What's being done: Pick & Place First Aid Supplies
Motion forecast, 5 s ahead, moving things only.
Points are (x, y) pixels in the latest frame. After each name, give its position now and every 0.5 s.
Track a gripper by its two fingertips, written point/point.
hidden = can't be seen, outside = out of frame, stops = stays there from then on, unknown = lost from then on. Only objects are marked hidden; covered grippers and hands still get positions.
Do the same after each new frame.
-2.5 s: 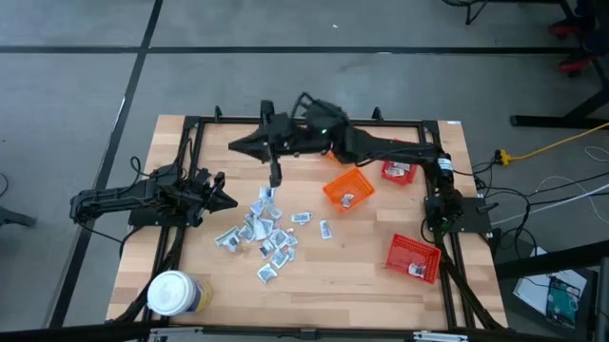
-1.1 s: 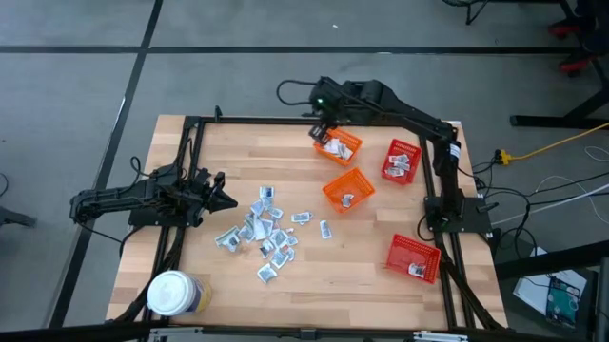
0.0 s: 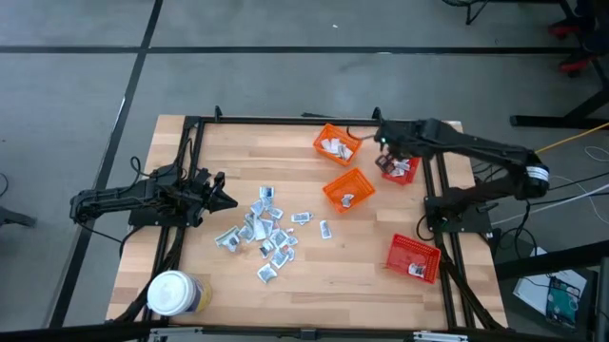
robot's right gripper: (395, 146)/(395, 146) (400, 156)/(402, 154) (380, 164)/(388, 155) (342, 173)/(343, 159) (332, 189)/(327, 174) (330, 208)/(322, 195) (328, 221)/(322, 209) (324, 230)/(318, 218) (317, 225)/(313, 212) (317, 227)/(313, 214) (318, 224)/(316, 217)

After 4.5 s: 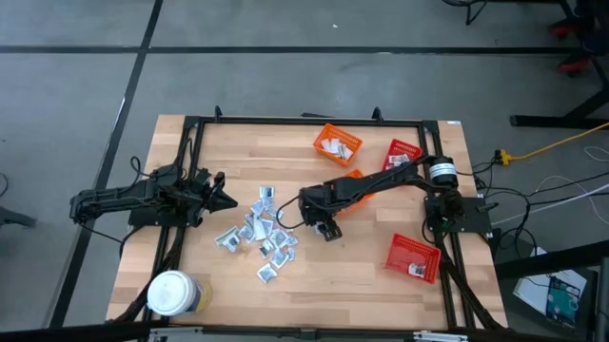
robot's right gripper: (317, 227)/(313, 214) (318, 224)/(316, 217) (317, 216)/(316, 212) (312, 200)/(311, 197) (321, 174)/(321, 171) (350, 151)/(351, 148) (385, 149)/(387, 146) (401, 157)/(403, 154) (399, 158)/(405, 150) (396, 158)/(404, 148) (377, 153)/(383, 141)

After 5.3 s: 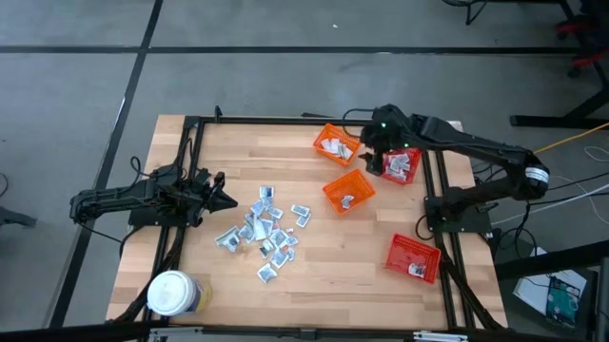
white sachet 2: (300, 210) (300, 210) (300, 210) (300, 210) (299, 210) (299, 209) (298, 207) (293, 200) (297, 204) stops
robot's right gripper: (359, 154)/(363, 141) (333, 179)/(331, 164) (322, 199)/(318, 185) (299, 206)/(299, 192) (301, 215)/(302, 202) (301, 212)/(301, 203) (303, 208)/(302, 205) (295, 198)/(295, 197) (302, 204)/(302, 204) (303, 211)/(302, 205) (302, 212)/(300, 198)

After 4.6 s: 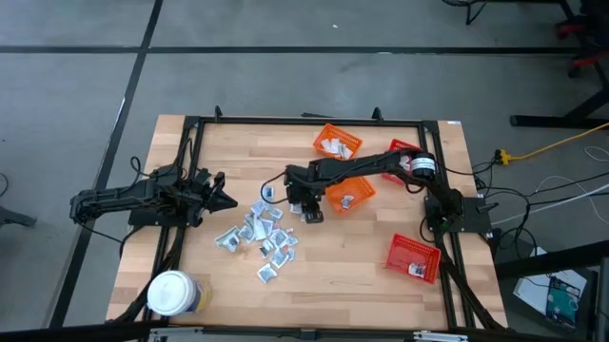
white sachet 2: (299, 208) (298, 208) (298, 207) (297, 204) (289, 192) (288, 163) (310, 149) (342, 149) (374, 149) (385, 153) (392, 157)
robot's right gripper: (303, 211)/(301, 203) (299, 212)/(297, 198) (298, 210)/(297, 201) (298, 207)/(297, 203) (291, 198)/(291, 198) (286, 166)/(286, 166) (307, 140)/(308, 140) (336, 132)/(336, 132) (378, 145)/(379, 144) (398, 161)/(399, 160) (399, 167)/(404, 162)

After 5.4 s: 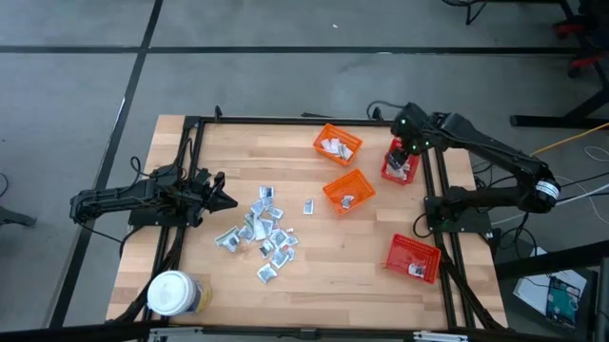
white sachet 3: (308, 206) (308, 206) (308, 206) (308, 206) (308, 206) (308, 206) (308, 206) (307, 208) (307, 211) (300, 196) (304, 170)
robot's right gripper: (393, 155)/(403, 146) (362, 130)/(371, 120) (318, 150)/(323, 137) (309, 181)/(308, 169) (308, 198)/(305, 186) (310, 205)/(306, 194) (307, 204)/(303, 194) (306, 206)/(304, 199) (305, 205)/(305, 204) (293, 194)/(293, 193) (302, 166)/(302, 165)

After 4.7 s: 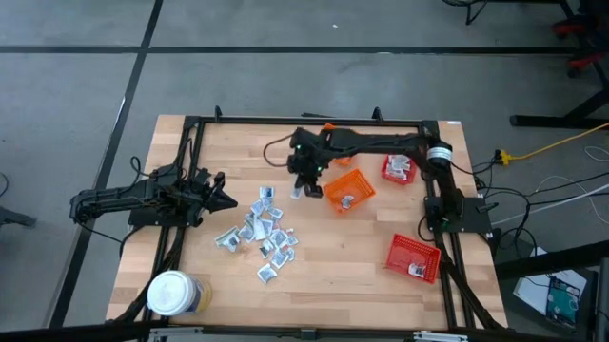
white sachet 3: (297, 191) (307, 160) (334, 137) (363, 141) (389, 158) (397, 162) stops
robot's right gripper: (295, 186)/(295, 186) (308, 154)/(308, 154) (333, 129)/(334, 129) (366, 136)/(366, 136) (393, 153)/(393, 153) (405, 160)/(405, 160) (410, 155)/(411, 154) (407, 157)/(413, 151) (406, 158)/(415, 151) (406, 158)/(415, 151) (401, 149)/(411, 140)

